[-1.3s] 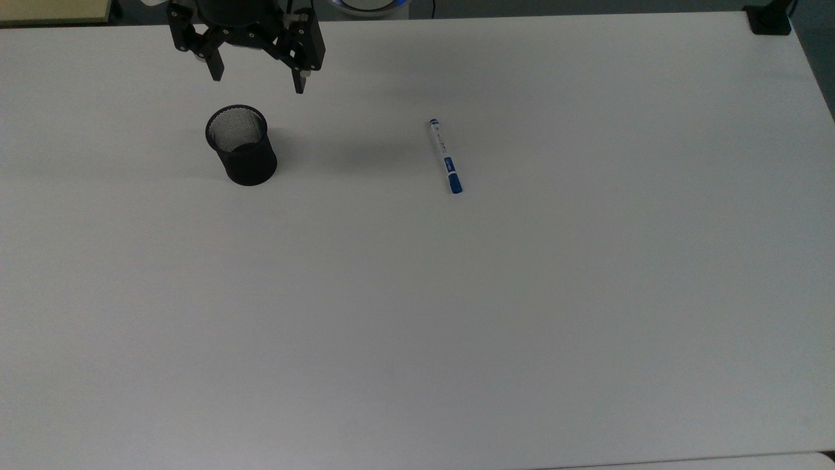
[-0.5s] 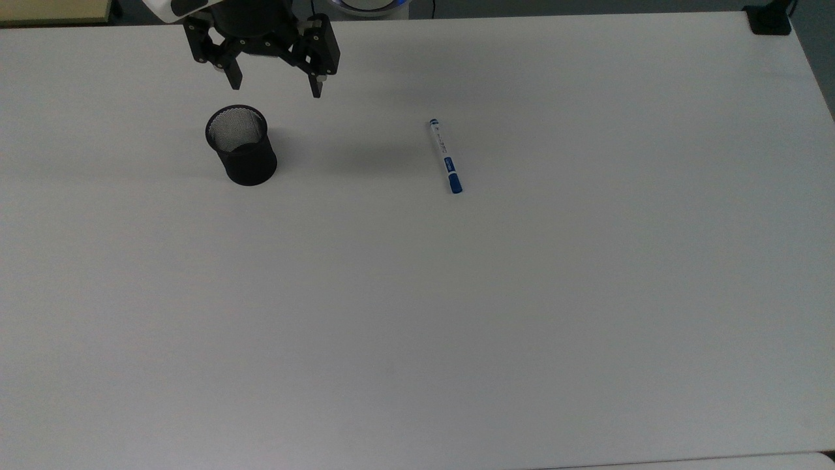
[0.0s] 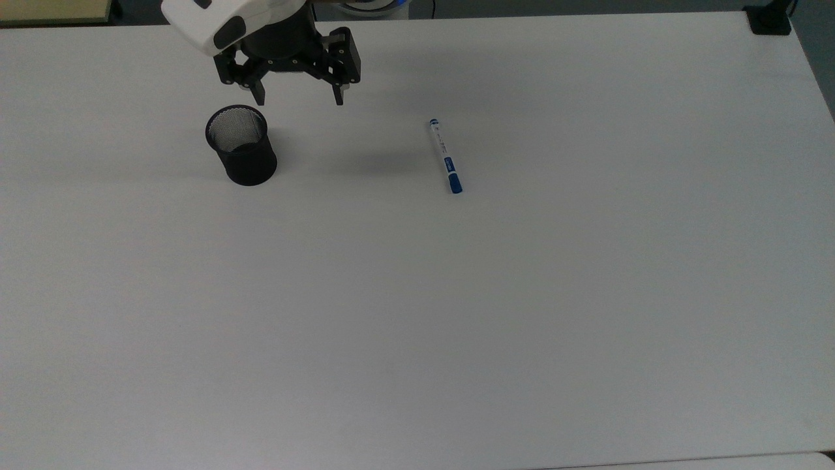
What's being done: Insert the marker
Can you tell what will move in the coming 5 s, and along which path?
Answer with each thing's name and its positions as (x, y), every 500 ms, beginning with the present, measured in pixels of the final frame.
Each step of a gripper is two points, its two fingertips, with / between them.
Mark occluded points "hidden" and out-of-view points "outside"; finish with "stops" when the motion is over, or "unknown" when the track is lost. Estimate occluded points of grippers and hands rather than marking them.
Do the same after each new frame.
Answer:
blue and white marker: (445, 157) (445, 157) (445, 157) hidden (445, 157) (444, 157) (439, 156) (382, 130) (291, 125) (240, 127) (214, 132)
gripper: (265, 99)/(337, 98) (299, 117)/(368, 110) (391, 134)/(444, 116) (422, 166)/(463, 149) (440, 176)/(472, 163) (452, 176)/(461, 172) (451, 177)/(461, 173) (378, 145)/(390, 143) (276, 131)/(290, 130) (202, 153)/(215, 154) (193, 146)/(206, 147)

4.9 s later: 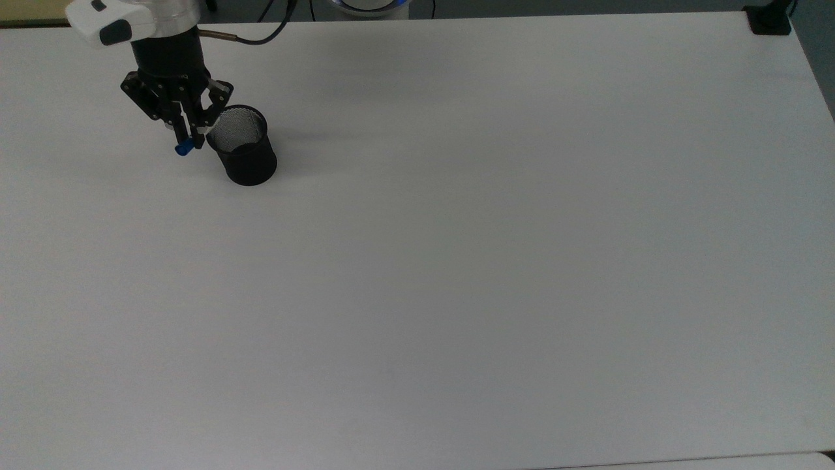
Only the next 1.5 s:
blue and white marker: (205, 129) (240, 143) (245, 152) (245, 153)
gripper: (185, 144)/(198, 146) (218, 153)/(231, 154) (203, 132)/(256, 134) (219, 80)/(288, 83)

